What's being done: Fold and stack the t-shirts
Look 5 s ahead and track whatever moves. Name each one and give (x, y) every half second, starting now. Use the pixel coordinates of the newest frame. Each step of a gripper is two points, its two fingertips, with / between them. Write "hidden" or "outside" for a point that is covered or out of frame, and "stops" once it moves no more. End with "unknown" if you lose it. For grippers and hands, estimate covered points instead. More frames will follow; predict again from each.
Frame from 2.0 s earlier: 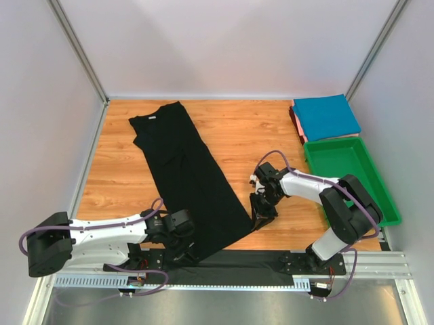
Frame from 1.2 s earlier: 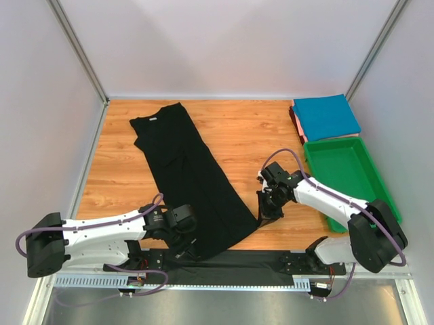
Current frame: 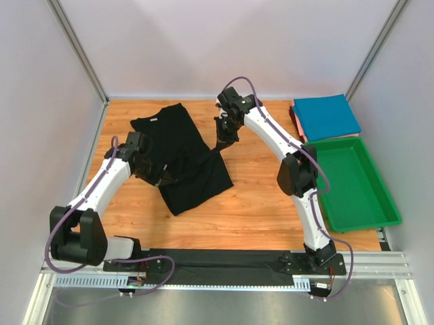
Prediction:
black t-shirt: (182, 158) (180, 155) (179, 153) (179, 152) (179, 152) (180, 153) (188, 161) (199, 171) stops
robot's left gripper: (173, 182)/(173, 182) (159, 175)/(159, 175) (156, 166)/(156, 166) (145, 166)/(148, 162) (155, 192)/(163, 184) (162, 200)/(166, 195) (145, 172)/(151, 165) (165, 203)/(172, 198) (168, 215)/(174, 210) stops
robot's right gripper: (218, 150)/(218, 150) (205, 132)/(205, 132) (204, 132)/(204, 132) (206, 129)/(210, 131) (225, 154)/(231, 155) (221, 174)/(225, 175) (235, 195)/(235, 195) (235, 203)/(239, 204) stops

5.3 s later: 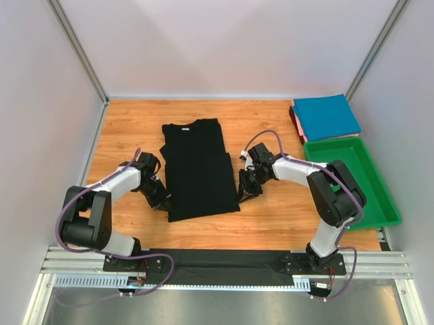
robot's left gripper: (173, 211)/(173, 211) (172, 210)/(172, 210) (171, 218)/(171, 218) (171, 222)/(171, 222) (168, 212)/(171, 211) (182, 226)/(184, 225) (183, 217)/(186, 216) (178, 230)/(181, 228) (175, 228)/(178, 227) (168, 242)/(175, 236) (169, 239)/(175, 234)
robot's right gripper: (236, 201)/(238, 201) (237, 199)/(237, 199) (240, 206)/(240, 206) (242, 212)/(242, 212) (242, 205)/(243, 205) (230, 207)/(230, 207) (232, 208)/(232, 208) (212, 220)/(213, 220) (222, 218)/(224, 218) (241, 216)/(248, 217) (238, 219)/(245, 220)

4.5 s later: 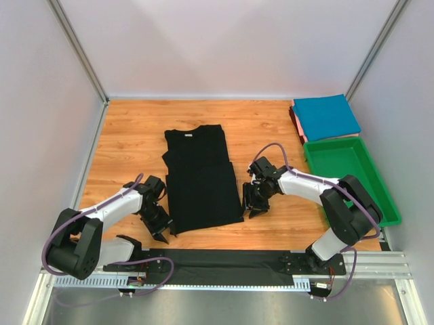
black t-shirt: (201, 179) (201, 179) (201, 179) (201, 179) (201, 179) (201, 179) (201, 177) (203, 180) (202, 176) (201, 166) (196, 155)
robot's left gripper: (168, 242)/(175, 236) (169, 239)/(175, 234) (167, 239)/(174, 232) (170, 231)/(176, 225) (171, 235)/(176, 228) (173, 232)/(174, 231) (173, 222)/(173, 222) (169, 221)/(169, 221) (166, 209)/(166, 209) (164, 164)/(164, 164) (159, 134)/(159, 134)
robot's right gripper: (241, 216)/(248, 217) (238, 219)/(244, 220) (242, 221)/(242, 221) (242, 221)/(242, 221) (242, 221)/(242, 221) (242, 221)/(242, 221) (244, 216)/(244, 216) (249, 214)/(249, 214) (247, 193)/(247, 193) (239, 149)/(239, 149) (225, 126)/(225, 126)

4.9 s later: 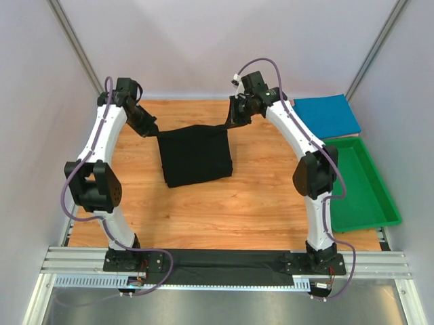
black t-shirt: (196, 155) (195, 153) (195, 151) (195, 151) (195, 150) (195, 150) (195, 150) (195, 150) (198, 155) (205, 164) (205, 164)
robot's left gripper: (159, 134)/(159, 134) (163, 130)/(163, 130) (156, 124)/(161, 118) (169, 131)/(174, 126) (172, 131)/(176, 127) (167, 128)/(173, 122) (179, 151)/(185, 146) (178, 160)/(184, 155) (178, 162)/(184, 157) (175, 172)/(182, 167) (183, 156)/(190, 150)
robot's right gripper: (226, 127)/(226, 127) (220, 123)/(220, 123) (226, 120)/(233, 122) (222, 144)/(229, 146) (226, 156)/(228, 156) (227, 154)/(234, 155) (224, 162)/(231, 163) (222, 165)/(227, 166) (228, 170)/(228, 170) (236, 182)/(242, 183) (228, 148)/(230, 149)

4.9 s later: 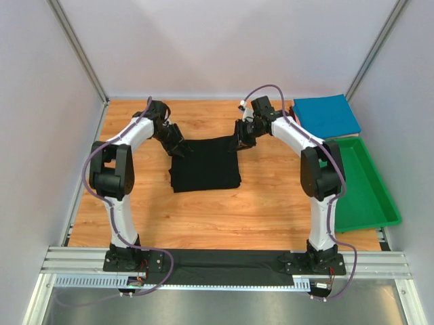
black t-shirt: (205, 164) (207, 161) (208, 160) (208, 160) (208, 160) (208, 161) (211, 162) (235, 155) (269, 140) (297, 126) (324, 110)
robot's left gripper: (183, 155)/(190, 150) (170, 151)/(176, 146) (167, 138)/(173, 132) (182, 161)/(187, 157) (181, 166)/(183, 163) (181, 166)/(184, 163) (181, 166)/(184, 164) (171, 153)/(175, 151) (173, 172)/(177, 169) (180, 172)/(185, 170) (182, 168)/(188, 166)
robot's right gripper: (229, 150)/(232, 150) (228, 145)/(230, 146) (231, 134)/(240, 139) (235, 143)/(245, 146) (228, 148)/(239, 150) (226, 151)/(235, 153) (230, 158)/(231, 159) (256, 147)/(256, 147) (289, 128)/(289, 128) (309, 114)/(309, 114) (352, 85)/(370, 81)

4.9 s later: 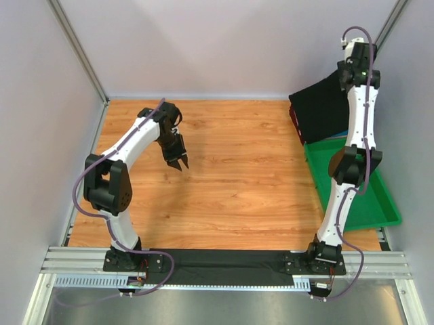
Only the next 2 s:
robot's left gripper: (182, 169)/(188, 167) (184, 162)/(190, 160) (191, 135)/(208, 127) (193, 148)/(207, 143) (188, 149)/(202, 144)
robot's right gripper: (351, 86)/(364, 83) (331, 100)/(354, 97) (308, 88)/(334, 98) (289, 136)/(308, 151) (287, 137)/(306, 152)

